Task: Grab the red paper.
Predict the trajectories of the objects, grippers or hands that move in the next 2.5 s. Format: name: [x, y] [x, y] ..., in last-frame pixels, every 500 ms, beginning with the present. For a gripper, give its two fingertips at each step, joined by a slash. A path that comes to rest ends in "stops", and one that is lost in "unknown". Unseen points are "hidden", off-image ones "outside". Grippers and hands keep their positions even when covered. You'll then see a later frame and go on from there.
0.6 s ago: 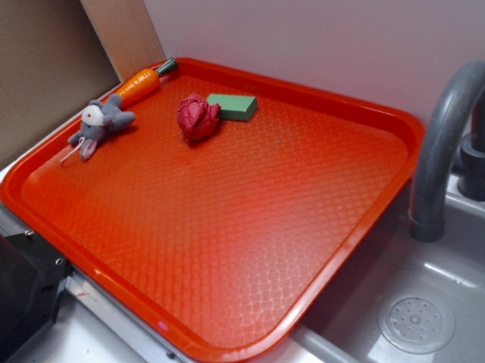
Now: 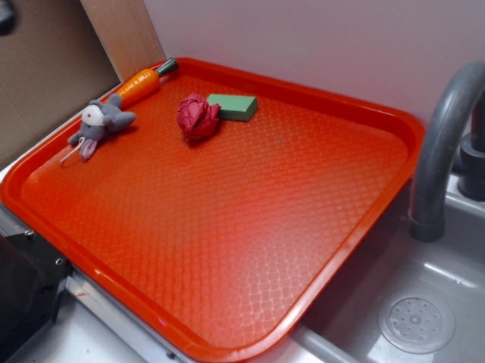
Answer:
crumpled red paper: [198, 117] [198, 117] [198, 117] [200, 116] [210, 108] [218, 105]
green block: [232, 107] [232, 107] [232, 107] [234, 105] [244, 99] [246, 99]
robot's right gripper: outside/[5, 32] [62, 67]/[121, 48] [142, 99]/[197, 78] [177, 119]/[228, 104] [190, 121]/[240, 110] [202, 122]/[241, 113]

